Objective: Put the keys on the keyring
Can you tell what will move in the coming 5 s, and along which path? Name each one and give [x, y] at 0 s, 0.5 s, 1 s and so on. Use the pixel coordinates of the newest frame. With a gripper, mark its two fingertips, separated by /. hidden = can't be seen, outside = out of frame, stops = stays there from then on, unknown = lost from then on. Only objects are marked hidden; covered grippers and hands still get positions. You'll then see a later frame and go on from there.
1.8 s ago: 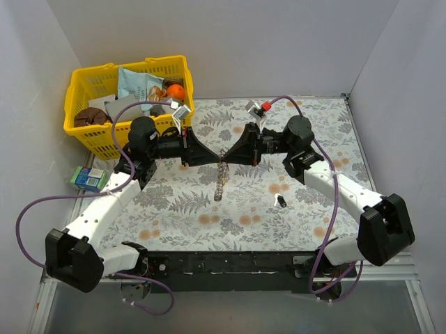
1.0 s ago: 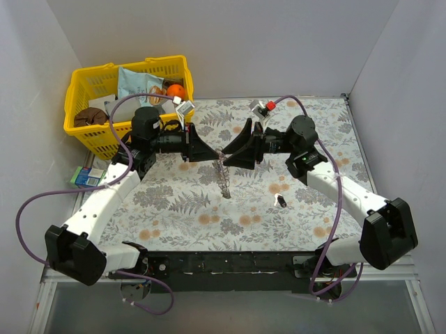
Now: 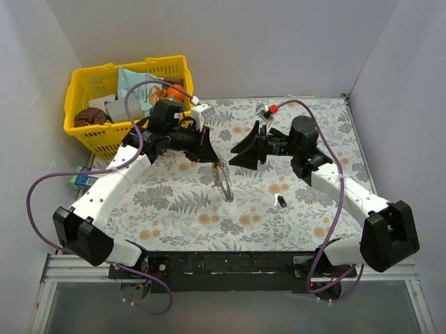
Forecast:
large metal keyring with tagged keys: [223, 179] [222, 189] [220, 197] [223, 198] [225, 199] [224, 200] [224, 200] [223, 199] [224, 200] [230, 199] [227, 196]
robot's left gripper: [218, 159]/[219, 159] [225, 180]/[226, 180] [227, 182]/[228, 182] [229, 181]/[230, 182] [230, 181]/[231, 182] [230, 183]/[231, 184] [230, 183]/[230, 184] [230, 184]/[230, 185] [225, 170]/[238, 182] [219, 172]/[234, 183] [214, 167]/[227, 179]
robot's right gripper: [229, 161]/[231, 151] [237, 171]/[241, 162] [241, 177]/[244, 171] [240, 179]/[243, 173] [235, 183]/[236, 177] [230, 185]/[231, 182] [230, 183]/[230, 183] [231, 184]/[231, 184] [233, 180]/[233, 180] [236, 181]/[236, 181] [234, 175]/[234, 175]

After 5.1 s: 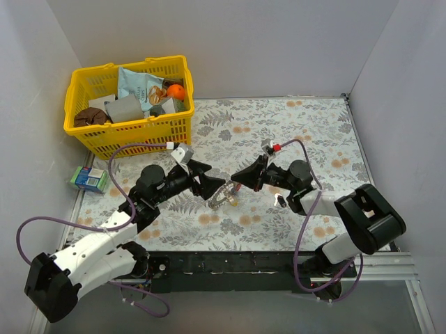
large metal keyring with tagged keys: [223, 196] [206, 193] [213, 207] [215, 205] [214, 205] [213, 205] [213, 204] [214, 199] [217, 194] [212, 191] [210, 188]
robot's left gripper: [211, 166]/[225, 179] [207, 167]/[222, 178] [213, 178]/[224, 188] [218, 196]/[225, 208] [223, 197]/[228, 208] [223, 195]/[226, 202] [227, 198]/[229, 204] [230, 200]/[230, 201] [230, 191]/[231, 192] [226, 187]/[226, 188] [224, 181]/[224, 183]
robot's right gripper: [231, 176]/[231, 176] [219, 189]/[219, 189] [231, 202]/[231, 202] [231, 199]/[231, 199] [230, 197]/[230, 197] [230, 198]/[230, 198] [230, 197]/[230, 197] [230, 198]/[230, 198] [229, 192]/[230, 190] [228, 186]/[230, 183] [226, 185]/[228, 182]

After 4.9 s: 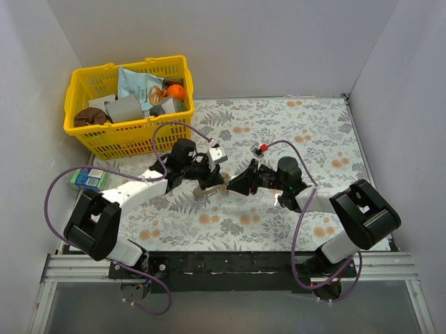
large metal keyring with tagged keys: [210, 188] [208, 187] [210, 187] [210, 187] [210, 187] [211, 187] [212, 188] [220, 191] [224, 191] [225, 191] [229, 194]
robot's left gripper: [224, 181]/[224, 182] [222, 182]/[223, 183] [223, 180]/[223, 181] [223, 179]/[224, 180] [224, 178]/[225, 179] [225, 178]/[225, 180] [221, 165]/[230, 179] [214, 152]/[229, 168] [212, 148]/[225, 165] [218, 160]/[222, 180] [223, 171]/[223, 180]
robot's right gripper: [227, 186]/[229, 182] [223, 186]/[225, 185] [225, 183]/[227, 183] [226, 185]/[229, 186] [225, 185]/[227, 186] [225, 185]/[225, 185] [228, 185]/[228, 185] [229, 179]/[229, 179] stops

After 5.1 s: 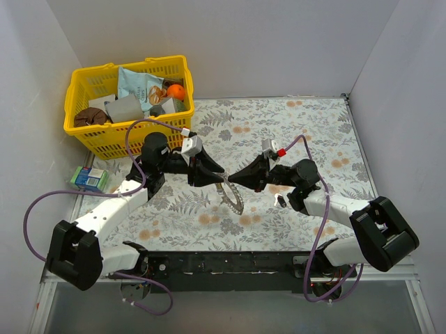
large metal keyring with tagged keys: [230, 195] [230, 195] [228, 192] [224, 186] [228, 194] [227, 195] [228, 194] [228, 198] [232, 198] [231, 189] [232, 188]
robot's left gripper: [224, 171]/[224, 179] [226, 173]/[225, 180] [229, 174]/[229, 176] [229, 168]/[229, 169] [230, 176]/[230, 177] [227, 176]/[228, 178] [227, 176]/[228, 178] [228, 154]/[232, 173] [219, 146]/[226, 165] [224, 162]/[224, 176] [228, 163]/[228, 172]
robot's right gripper: [228, 177]/[228, 177] [228, 177]/[228, 177] [228, 176]/[228, 176] [230, 182]/[232, 165] [228, 176]/[229, 166] [228, 180]/[228, 174] [226, 178]/[226, 178] [226, 177]/[226, 177] [232, 177]/[232, 177] [235, 172]/[235, 172] [236, 171]/[236, 171]

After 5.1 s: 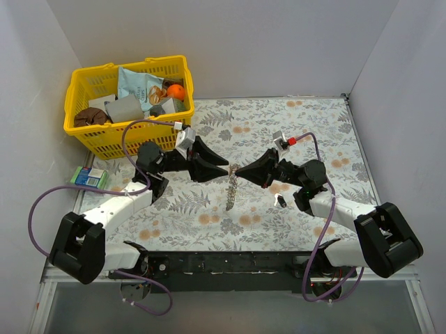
robot's left gripper: [229, 163]/[229, 171] [231, 165]/[231, 173] [236, 170]/[236, 175] [237, 170]/[237, 171] [238, 163]/[238, 165] [228, 167]/[229, 169] [220, 174]/[220, 175] stops
robot's right gripper: [236, 171]/[236, 171] [237, 170]/[237, 170] [237, 170]/[237, 170] [238, 168]/[238, 168] [239, 171]/[239, 163] [242, 169]/[246, 154] [253, 172]/[265, 166] [271, 186]/[284, 185] [279, 203]/[288, 206] [277, 202]/[284, 205] [276, 196]/[284, 198]

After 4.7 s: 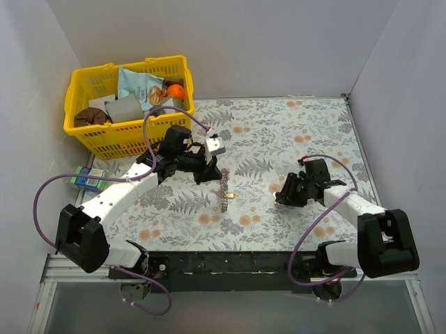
key with black tag: [278, 198] [277, 196] [277, 196] [274, 195] [273, 195] [272, 196] [272, 198] [272, 198] [272, 198] [271, 197] [258, 191]
robot's right gripper: [276, 199]/[283, 202] [277, 191]/[285, 194] [275, 191]/[281, 193] [274, 190]/[276, 191] [271, 186]/[277, 188] [269, 185]/[273, 186] [265, 182]/[270, 182] [265, 189]/[270, 188] [269, 193]/[272, 192] [271, 192]/[271, 192] [258, 185]/[258, 185]

